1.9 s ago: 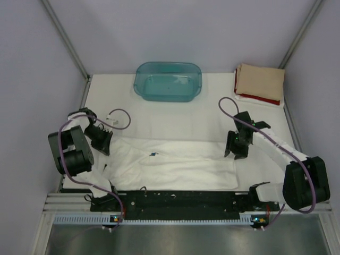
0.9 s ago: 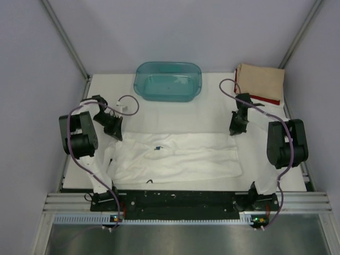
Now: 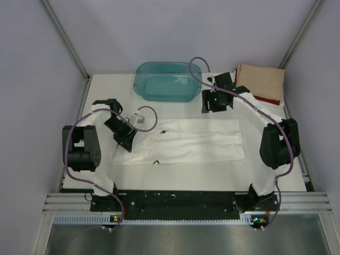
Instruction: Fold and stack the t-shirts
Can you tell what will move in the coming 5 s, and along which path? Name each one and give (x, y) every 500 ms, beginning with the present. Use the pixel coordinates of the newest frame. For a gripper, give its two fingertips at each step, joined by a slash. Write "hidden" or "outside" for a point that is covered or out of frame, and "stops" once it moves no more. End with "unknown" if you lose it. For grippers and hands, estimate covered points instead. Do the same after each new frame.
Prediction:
robot's left gripper: (128, 148)/(131, 151) (129, 154)/(130, 156) (129, 159)/(131, 161) (130, 161)/(130, 161) (130, 160)/(130, 160) (125, 155)/(125, 155) (125, 149)/(128, 155) (130, 153)/(131, 160) (130, 156)/(130, 158) stops
robot's right gripper: (203, 112)/(212, 111) (150, 118)/(155, 116) (138, 126)/(141, 125) (139, 126)/(143, 124) (142, 127)/(143, 127) (143, 128)/(143, 128) (149, 133)/(149, 133) (153, 144)/(153, 143) stops

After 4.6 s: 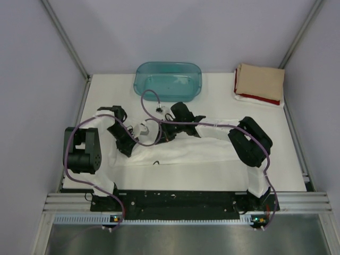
robot's left gripper: (130, 154)/(130, 156) (129, 157)/(129, 158) (122, 148)/(122, 148) (117, 154)/(117, 154) (117, 166)/(119, 169) (111, 131)/(117, 134) (120, 132)/(124, 133) (123, 131)/(123, 131) (120, 127)/(120, 127) (112, 122)/(118, 124) (115, 142)/(115, 142)
robot's right gripper: (155, 143)/(155, 143) (155, 143)/(155, 142) (154, 143)/(154, 143) (155, 154)/(155, 154) (158, 157)/(162, 154) (221, 128)/(229, 131) (230, 135)/(238, 139) (238, 134)/(238, 135) (237, 138)/(238, 138) (238, 133)/(246, 137) (226, 121)/(226, 121)

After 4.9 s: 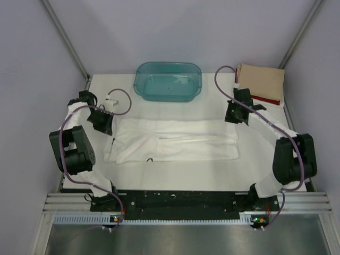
white t-shirt with blue daisy print: (171, 141) (168, 138) (162, 139) (159, 142) (159, 142) (159, 142) (159, 142) (159, 142) (152, 135) (148, 131) (146, 130)
robot's left gripper: (112, 134)/(112, 134) (116, 146)/(116, 146) (115, 117)/(115, 117) (113, 114)/(115, 115) (169, 163)/(167, 170) (191, 189)/(182, 202) (191, 189)/(186, 198) (189, 189)/(189, 189) (175, 159)/(175, 159) (151, 144)/(151, 144) (146, 148)/(146, 148)
robot's right gripper: (227, 120)/(227, 120) (227, 131)/(227, 131) (205, 155)/(205, 155) (199, 156)/(208, 154) (218, 149)/(230, 150) (216, 158)/(227, 159) (215, 159)/(225, 160) (218, 161)/(218, 161) (199, 133)/(199, 133) (176, 118)/(176, 118) (170, 118)/(170, 118)

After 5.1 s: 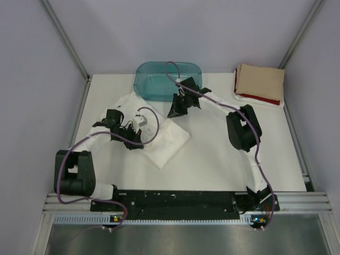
white t-shirt with blue daisy print: (146, 130) (146, 130) (146, 130) (146, 130) (146, 130) (146, 130) (146, 131) (148, 137) (156, 150) (156, 150) (154, 146)
robot's left gripper: (144, 147)/(144, 147) (135, 143)/(136, 145) (147, 135)/(148, 136) (147, 141)/(147, 141) (148, 133)/(150, 136) (151, 150)/(154, 165) (134, 133)/(144, 146) (143, 124)/(151, 135) (157, 178)/(152, 194) (164, 189)/(155, 204) (165, 197)/(164, 198)
robot's right gripper: (168, 117)/(168, 118) (168, 116)/(175, 116) (180, 124)/(181, 124) (188, 149)/(188, 149) (185, 135)/(192, 122) (190, 146)/(187, 134) (186, 141)/(185, 138) (186, 156)/(185, 155) (194, 176)/(194, 176) (197, 175)/(197, 175) (197, 174)/(197, 174)

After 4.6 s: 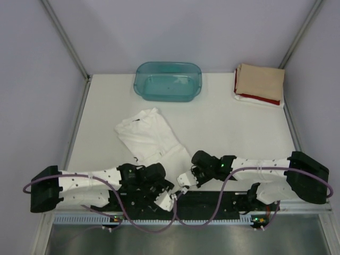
white t-shirt with blue daisy print: (156, 150) (154, 144) (151, 138) (146, 134) (140, 128) (140, 124) (144, 135) (148, 151) (150, 160) (148, 151) (152, 148)
robot's left gripper: (166, 190)/(157, 204) (165, 196)/(165, 196) (157, 160)/(157, 160) (133, 137)/(133, 137) (116, 121)/(116, 121) (119, 118)/(119, 118) (132, 162)/(132, 162) (132, 170)/(132, 170) (126, 154)/(126, 154) (121, 137)/(121, 137) (131, 130)/(131, 130)
robot's right gripper: (196, 174)/(196, 174) (198, 174)/(198, 174) (184, 151)/(184, 151) (165, 121)/(165, 121) (153, 108)/(152, 107) (155, 110)/(155, 110) (171, 160)/(171, 160) (177, 184)/(177, 184) (167, 145)/(167, 144) (164, 129)/(164, 129) (170, 126)/(171, 126)

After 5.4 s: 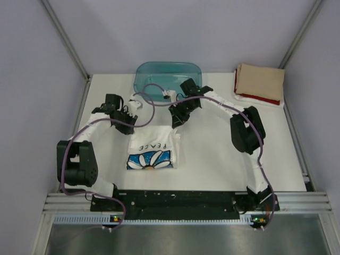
white t-shirt with blue daisy print: (154, 148) (154, 148) (153, 149) (153, 150) (154, 150) (155, 150) (155, 150) (155, 150) (155, 150) (155, 150) (168, 145)
robot's left gripper: (130, 130)/(133, 132) (128, 121)/(131, 123) (146, 142)/(146, 142) (139, 135)/(139, 135) (142, 151)/(142, 152) (139, 168)/(140, 169) (138, 162)/(138, 164) (134, 169)/(135, 170) (138, 146)/(140, 149) (133, 147)/(136, 149) (125, 136)/(135, 145)
robot's right gripper: (173, 128)/(174, 125) (176, 119)/(188, 109) (167, 153)/(167, 153) (177, 161)/(177, 161) (163, 130)/(163, 130) (174, 127)/(174, 127) (156, 160)/(156, 160) (179, 170)/(180, 170) (173, 137)/(185, 137) (168, 142)/(171, 143) (185, 136)/(185, 136)

